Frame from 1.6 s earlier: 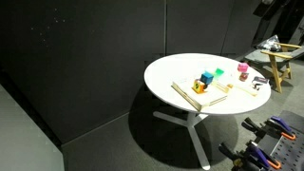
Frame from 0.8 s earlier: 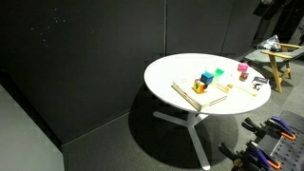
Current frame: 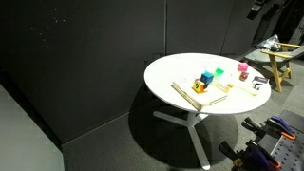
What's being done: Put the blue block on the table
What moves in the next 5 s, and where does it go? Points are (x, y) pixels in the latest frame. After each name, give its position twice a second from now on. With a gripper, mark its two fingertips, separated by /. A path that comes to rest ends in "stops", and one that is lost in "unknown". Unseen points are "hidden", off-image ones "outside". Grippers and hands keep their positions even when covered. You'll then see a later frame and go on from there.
gripper: (265, 22)/(250, 22) (260, 31)/(244, 31) (253, 42)/(238, 43) (245, 53)/(230, 55) (239, 60)/(225, 61) (239, 60)/(224, 62) (239, 63)/(225, 64) (233, 65)/(220, 66) (229, 70)/(216, 71) (224, 72)/(211, 73) (220, 74)/(208, 76)

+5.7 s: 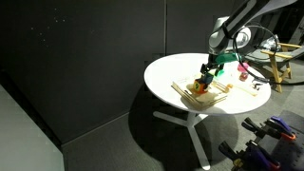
blue block: (207, 78) (207, 78) (209, 76) (216, 73) (228, 73) (239, 75) (245, 77) (251, 81) (255, 85) (254, 89) (253, 91)
gripper: (216, 76)/(204, 78) (213, 78)/(204, 79) (213, 77)/(207, 78) (219, 72)/(212, 73) (233, 74)/(224, 74) (243, 77)/(233, 76) (249, 79)/(239, 77) (255, 84)/(245, 82) (259, 89)/(249, 87) (259, 91)/(249, 89) (256, 94)/(247, 92)

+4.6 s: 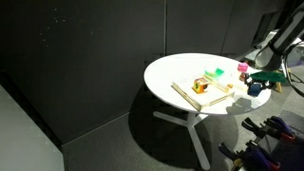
blue block: (254, 90) (253, 92) (252, 94) stops
gripper: (259, 92)/(249, 90) (256, 95)/(246, 93) (257, 97)/(245, 94) (258, 95)/(242, 91) (255, 89)/(239, 86) (248, 82)/(232, 79) (245, 77)/(229, 76) (245, 71)/(231, 72) (246, 67)/(233, 69) (248, 63)/(237, 66) (250, 57)/(240, 60)

